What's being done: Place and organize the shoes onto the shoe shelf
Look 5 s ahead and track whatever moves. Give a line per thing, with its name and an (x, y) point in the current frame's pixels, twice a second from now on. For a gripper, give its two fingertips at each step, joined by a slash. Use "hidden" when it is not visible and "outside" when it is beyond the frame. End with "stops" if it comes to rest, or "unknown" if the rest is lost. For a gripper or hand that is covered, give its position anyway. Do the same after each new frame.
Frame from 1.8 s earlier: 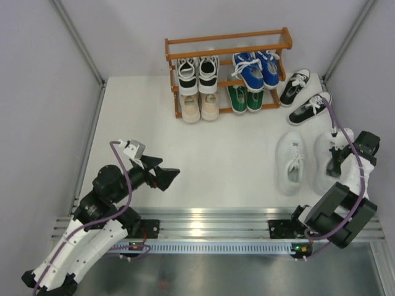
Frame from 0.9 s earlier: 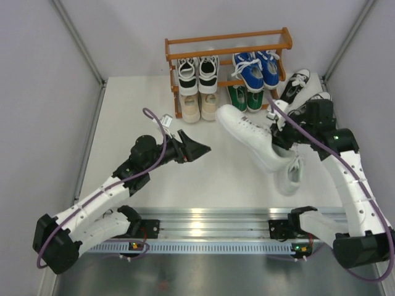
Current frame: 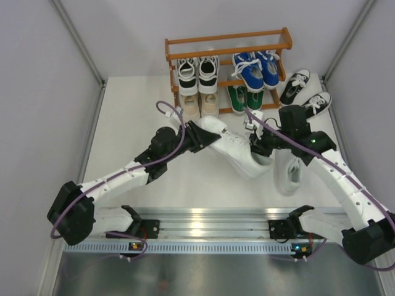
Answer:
white lace-up sneaker: (237, 147) (223, 170) (222, 179) (224, 184) (226, 169) (229, 147) (231, 134) (232, 126) stops
robot's left gripper: (216, 138)/(219, 136) (209, 151)/(214, 155) (219, 158)/(221, 165) (224, 161)/(224, 167) (218, 146)/(222, 163) (201, 157)/(210, 171) (200, 155)/(210, 171) (206, 147)/(219, 162) (200, 133)/(212, 141) (206, 136)/(216, 144) (213, 134)/(220, 141)
robot's right gripper: (246, 148)/(247, 146) (248, 170)/(251, 147) (229, 167)/(228, 150) (228, 168)/(226, 163) (231, 161)/(230, 157) (239, 132)/(240, 130) (245, 117)/(246, 117) stops

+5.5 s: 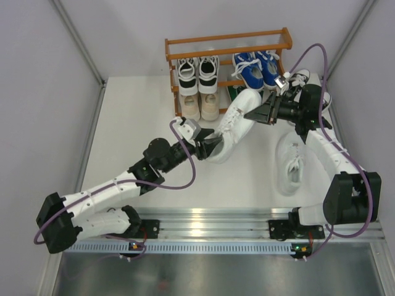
white lace-up sneaker: (234, 126) (234, 125) (233, 126) (229, 127) (226, 129) (222, 117) (215, 82) (208, 48) (204, 35) (203, 39) (202, 41)
robot's left gripper: (214, 130)/(222, 138) (219, 131)/(220, 131) (216, 129)/(216, 129) (214, 133)/(214, 133) (210, 133)/(210, 133) (209, 113)/(209, 113) (201, 60)/(201, 60) (197, 30)/(197, 30) (195, 34)/(195, 34) (189, 33)/(197, 32) (181, 27)/(203, 21)
robot's right gripper: (245, 116)/(246, 117) (246, 115)/(247, 116) (246, 115)/(247, 117) (247, 115)/(250, 119) (256, 115)/(262, 116) (265, 116)/(271, 115) (274, 125)/(282, 122) (275, 133)/(283, 130) (275, 134)/(283, 131) stops

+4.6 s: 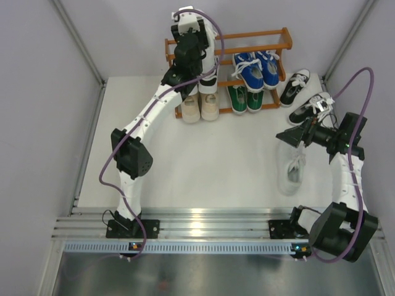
white lace-up sneaker: (291, 163) (291, 163) (291, 163) (291, 163) (290, 163) (272, 152) (264, 147) (263, 144) (262, 145) (265, 148) (247, 147)
robot's left gripper: (185, 31)/(199, 28) (181, 27)/(204, 21) (156, 32)/(183, 27) (163, 143)/(181, 145) (186, 167)/(197, 166) (235, 160)/(249, 163) (253, 155)/(268, 162) (255, 149)/(270, 157) (258, 147)/(270, 154) (264, 146)/(265, 146) (246, 154)/(247, 155)
robot's right gripper: (277, 134)/(285, 131) (278, 136)/(286, 132) (289, 137)/(308, 129) (298, 159)/(311, 153) (300, 166)/(301, 165) (287, 155)/(287, 155) (275, 151)/(275, 151) (275, 149)/(275, 149) (274, 150)/(275, 150) (275, 151)/(275, 151) (266, 152)/(281, 141)

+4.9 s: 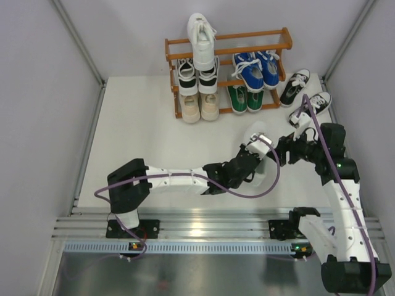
white lace-up sneaker: (256, 154) (224, 125) (193, 95) (180, 70) (173, 46) (175, 38) (179, 38) stops
robot's left gripper: (255, 150)/(256, 150) (224, 146)/(225, 147) (181, 97)/(182, 98) (166, 55)/(168, 55) (161, 40)/(162, 40) (168, 32)/(169, 32) (169, 32)/(170, 32) (165, 29)/(173, 29) (163, 26)/(174, 27) (169, 31)/(175, 32) (174, 30)/(175, 31)
robot's right gripper: (268, 153)/(279, 146) (271, 149)/(289, 135) (273, 153)/(289, 142) stops

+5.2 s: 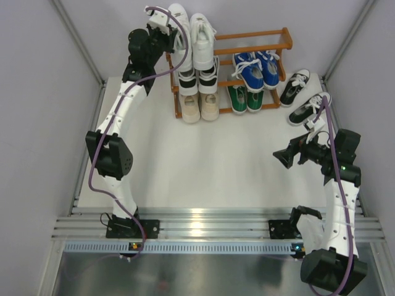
robot's left gripper: (175, 29)/(177, 30) (179, 27)/(180, 28) (178, 27)/(179, 28) (173, 28)/(175, 29) (168, 29)/(177, 31) (165, 28)/(179, 30) (159, 25)/(176, 26) (138, 20)/(138, 20) (155, 39)/(155, 39) (163, 37)/(164, 37) (161, 38)/(165, 37)

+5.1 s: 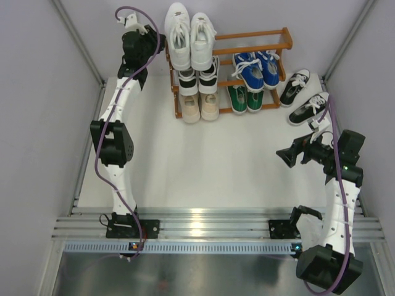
robot's left gripper: (160, 39)/(165, 37) (158, 39)/(166, 36) (156, 40)/(166, 36) (154, 41)/(166, 36) (154, 41)/(165, 36) (155, 41)/(166, 36) (156, 42)/(166, 37) (153, 43)/(164, 36) (145, 40)/(157, 33) (154, 55)/(165, 49) (160, 37)/(172, 35)

